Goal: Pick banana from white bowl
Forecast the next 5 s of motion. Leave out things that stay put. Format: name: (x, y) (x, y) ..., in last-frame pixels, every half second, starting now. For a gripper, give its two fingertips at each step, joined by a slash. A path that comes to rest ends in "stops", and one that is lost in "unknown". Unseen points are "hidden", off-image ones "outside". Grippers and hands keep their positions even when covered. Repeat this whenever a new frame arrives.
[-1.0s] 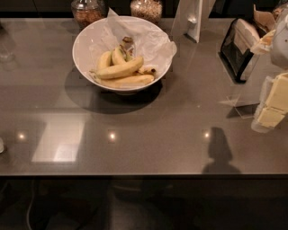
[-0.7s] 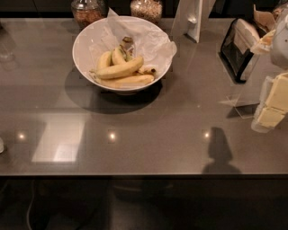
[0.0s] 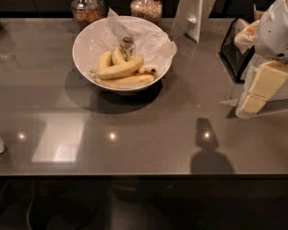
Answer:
robot gripper: (243, 115)/(236, 41) (222, 100)/(213, 30) (202, 86)/(189, 19) (186, 82)/(168, 20) (174, 80)/(152, 22) (164, 80)/(141, 25) (154, 81)/(131, 31) (146, 81)/(125, 37) (140, 79)/(121, 43) (136, 77)/(121, 48) (135, 77)/(122, 52)

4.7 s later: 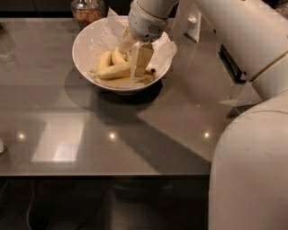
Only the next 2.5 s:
yellow banana: (121, 70) (121, 70) (121, 70) (121, 69) (125, 65) (132, 60)
robot gripper: (135, 77)/(121, 49) (134, 77)/(122, 54) (133, 78)/(124, 60) (131, 75)/(124, 61) (135, 71)/(129, 58) (142, 65)/(136, 53)

